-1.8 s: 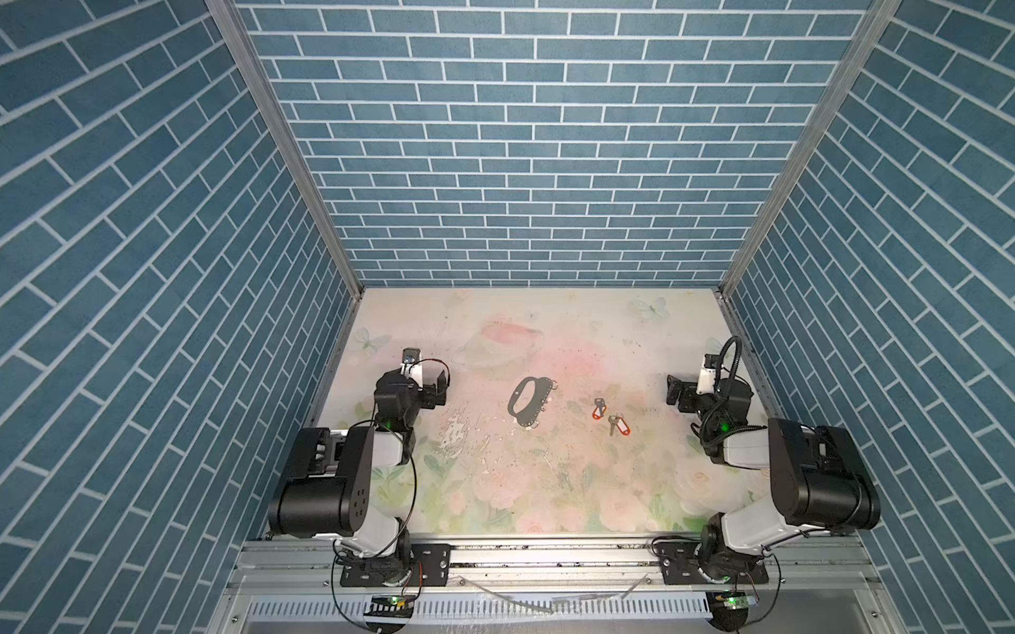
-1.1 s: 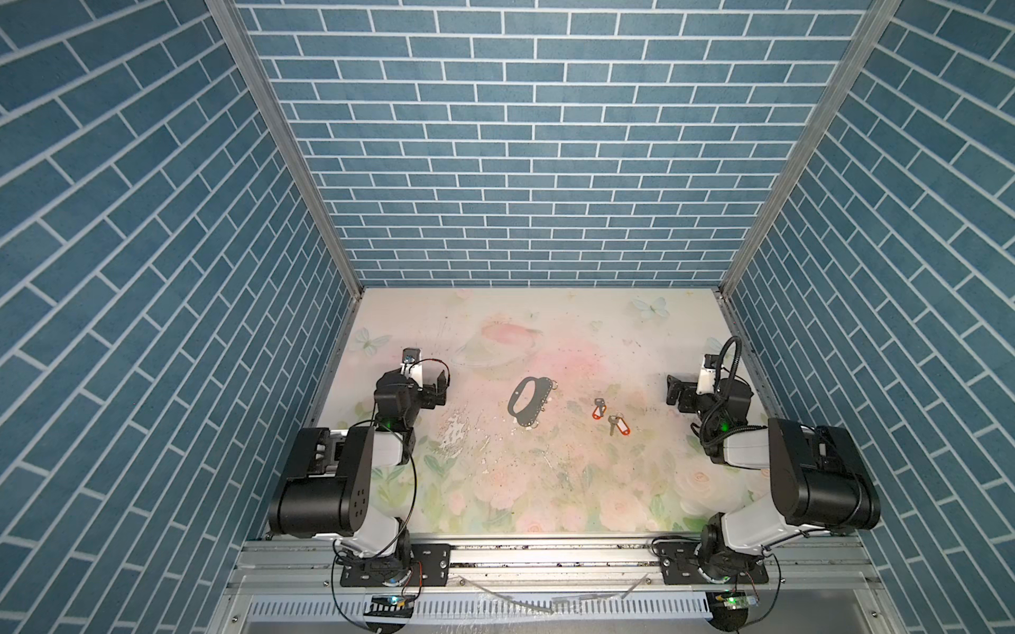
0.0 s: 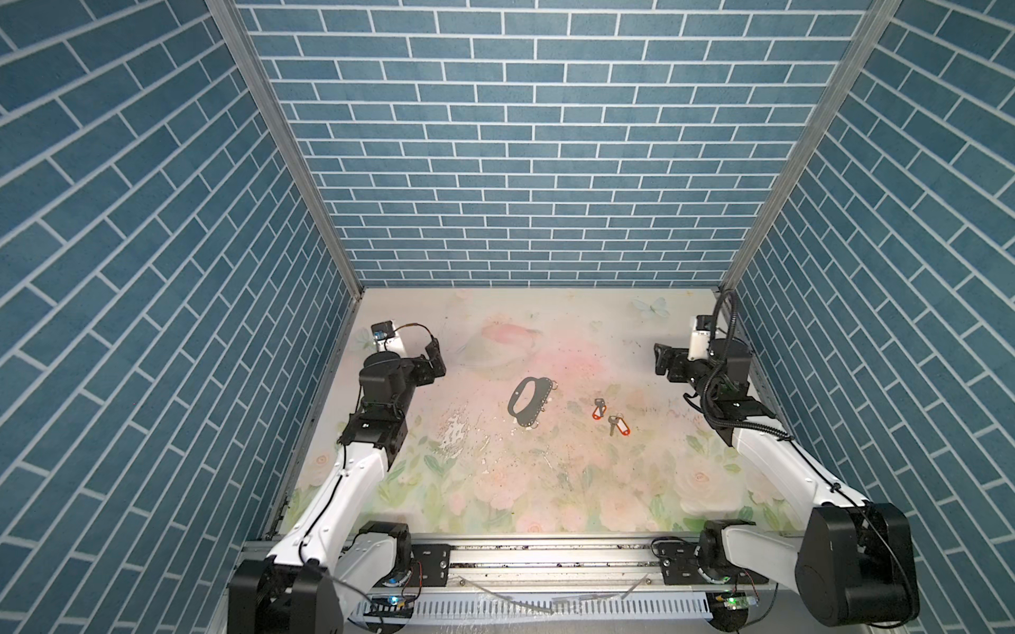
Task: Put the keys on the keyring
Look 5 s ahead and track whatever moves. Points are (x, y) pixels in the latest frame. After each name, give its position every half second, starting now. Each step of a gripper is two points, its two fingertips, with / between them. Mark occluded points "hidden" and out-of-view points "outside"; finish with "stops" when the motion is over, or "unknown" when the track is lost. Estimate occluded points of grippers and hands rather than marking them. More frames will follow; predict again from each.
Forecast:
grey metal keyring holder plate: (531, 401) (531, 401) (531, 401) (531, 401) (531, 401) (531, 401) (530, 401) (528, 401) (526, 401) (519, 423) (521, 421)
robot's left gripper: (397, 349)/(437, 341) (438, 398)/(478, 393) (445, 403)/(485, 400) (444, 404)/(483, 402) (443, 407)/(483, 404) (443, 406)/(483, 403) (443, 406)/(483, 404) (443, 407)/(483, 404) (447, 401)/(484, 398) (460, 383)/(493, 383) (485, 369)/(509, 376)
robot's right gripper: (656, 346)/(691, 348) (592, 389)/(610, 385) (550, 415)/(562, 410) (535, 419)/(542, 417) (535, 425)/(540, 423) (531, 421)/(535, 420) (531, 423)/(536, 421) (529, 424)/(531, 424) (528, 418)/(528, 418) (524, 396)/(525, 396) (534, 373)/(534, 373)

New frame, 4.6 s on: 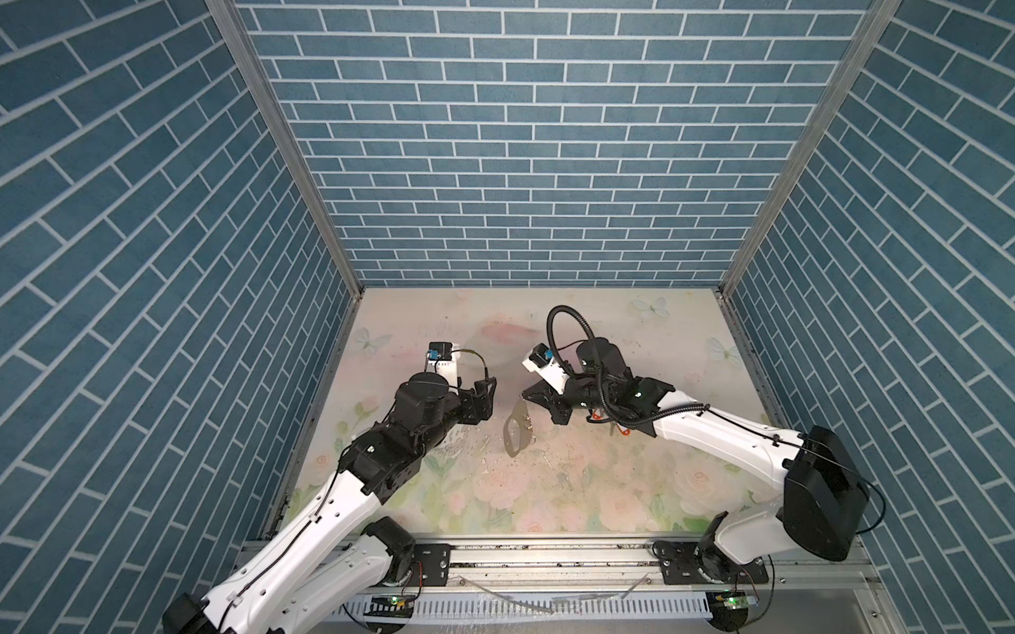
grey metal keyring holder plate: (517, 428) (522, 419) (526, 411) (530, 404) (535, 403) (544, 400) (541, 405) (533, 408) (538, 411) (545, 421) (551, 425)
robot's left gripper: (463, 379)/(495, 381) (491, 369)/(513, 377) (517, 370)/(534, 380) (526, 369)/(536, 376) (535, 372)/(538, 376) (539, 376)/(539, 376) (539, 380)/(539, 381) (532, 381)/(532, 381) (534, 391)/(534, 391) (540, 398)/(540, 398) (547, 399)/(547, 399)
robot's right gripper: (525, 394)/(525, 394) (535, 371)/(535, 371) (535, 374)/(535, 374) (537, 373)/(537, 373) (538, 373)/(538, 373) (539, 373)/(539, 373) (552, 369)/(550, 356) (557, 376)/(557, 363) (551, 391)/(552, 382) (546, 401)/(547, 392) (550, 402)/(550, 397)

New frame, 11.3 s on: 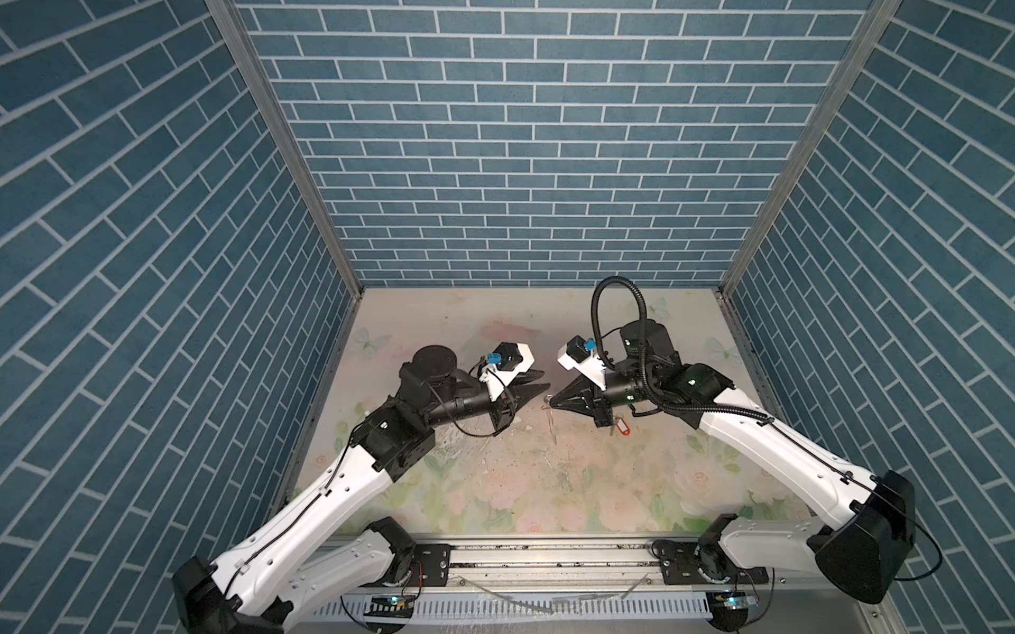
grey metal keyring holder plate: (552, 423) (547, 425) (543, 428) (546, 428) (549, 421) (549, 413) (549, 406) (548, 406) (547, 406) (553, 406) (562, 406)
robot's left gripper: (544, 375)/(549, 385) (549, 396)/(552, 403) (552, 395)/(554, 401) (554, 398)/(554, 399) (550, 400)/(551, 400) (545, 384)/(545, 384) (546, 376)/(546, 376) (546, 373)/(546, 374) (549, 373)/(549, 374) (552, 375)/(552, 375) (524, 348)/(539, 364)
robot's right gripper: (551, 404)/(551, 404) (552, 408)/(552, 408) (551, 407)/(551, 407) (550, 407)/(550, 407) (554, 403)/(556, 394) (554, 400)/(556, 392) (551, 385)/(552, 380) (546, 381)/(546, 379) (547, 381)/(548, 377) (550, 381)/(550, 381) (558, 381)/(558, 381)

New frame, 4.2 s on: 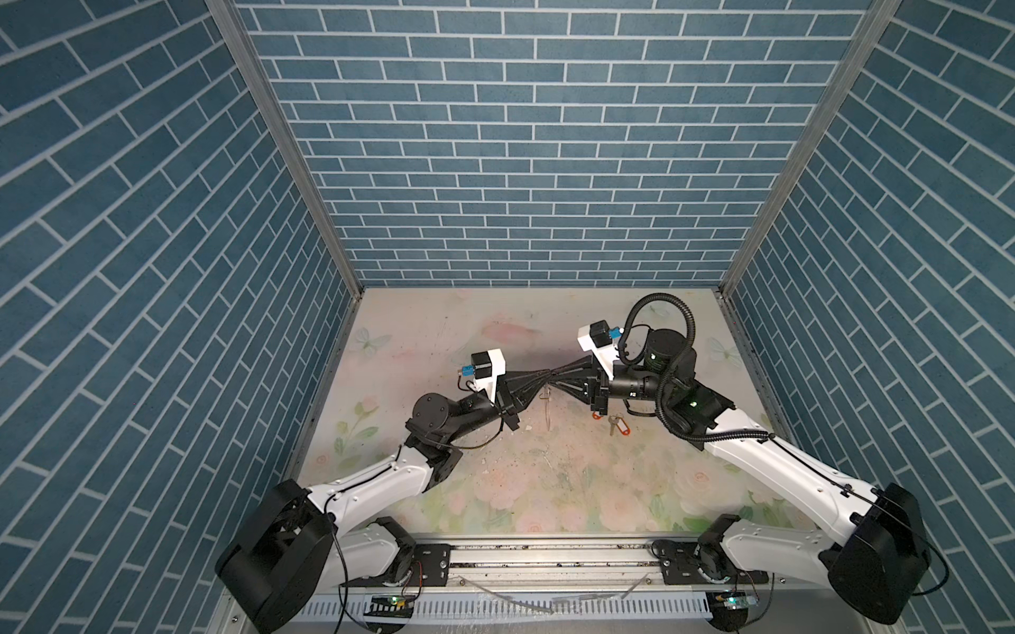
grey metal keyring holder plate: (547, 406) (557, 406) (566, 406) (563, 420) (561, 423) (563, 412) stops
robot's left gripper: (551, 374)/(551, 374) (548, 369)/(555, 383) (517, 340)/(533, 355) (535, 374)/(547, 390) (540, 385)/(551, 402) (526, 392)/(539, 407) (537, 391)/(549, 405) (542, 382)/(555, 399) (545, 384)/(556, 400) (537, 379)/(548, 395) (549, 379)/(556, 394)
robot's right gripper: (549, 379)/(549, 375) (551, 382)/(551, 382) (562, 383)/(562, 383) (558, 401)/(558, 401) (556, 405)/(556, 405) (563, 389)/(563, 389) stops

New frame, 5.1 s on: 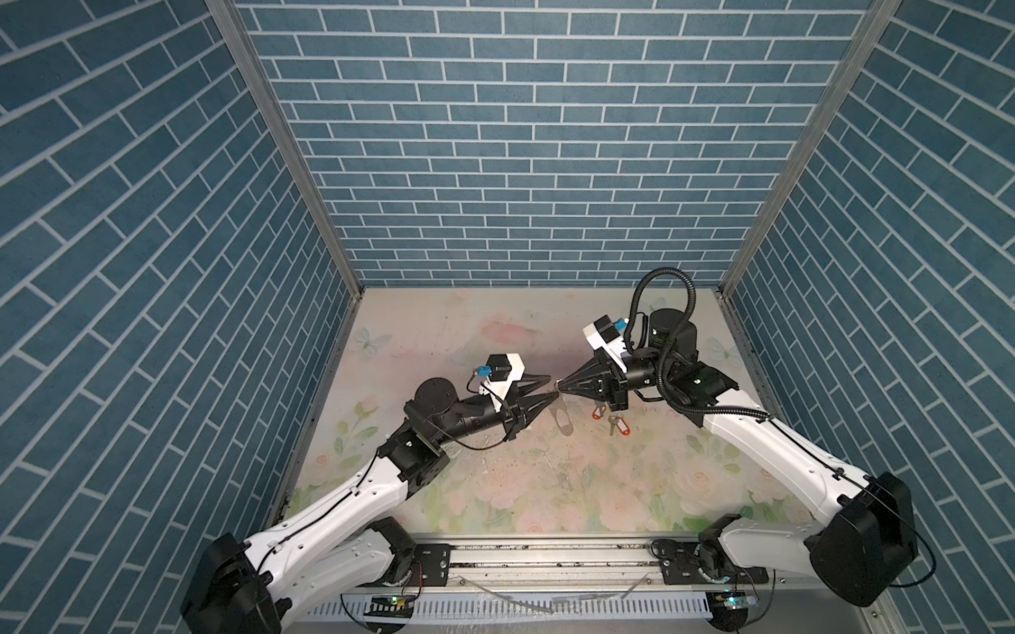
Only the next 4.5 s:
grey metal keyring holder plate: (561, 411) (558, 409) (560, 407) (557, 409) (557, 413) (557, 413) (553, 404) (552, 400) (551, 389) (551, 380)
robot's left gripper: (551, 379)/(558, 394) (557, 380)/(561, 388) (560, 382)/(560, 382) (560, 384)/(561, 384) (560, 386)/(560, 386) (557, 402)/(557, 402) (561, 393)/(561, 393) (558, 380)/(559, 380) (543, 357)/(543, 357) (552, 352)/(552, 352)
robot's right gripper: (560, 386)/(560, 386) (560, 385)/(560, 384) (560, 384)/(560, 384) (563, 384)/(561, 376) (577, 376)/(579, 366) (578, 370)/(582, 361) (573, 366)/(578, 361) (574, 372)/(578, 368) (576, 369)/(579, 365) (578, 359)/(580, 355)

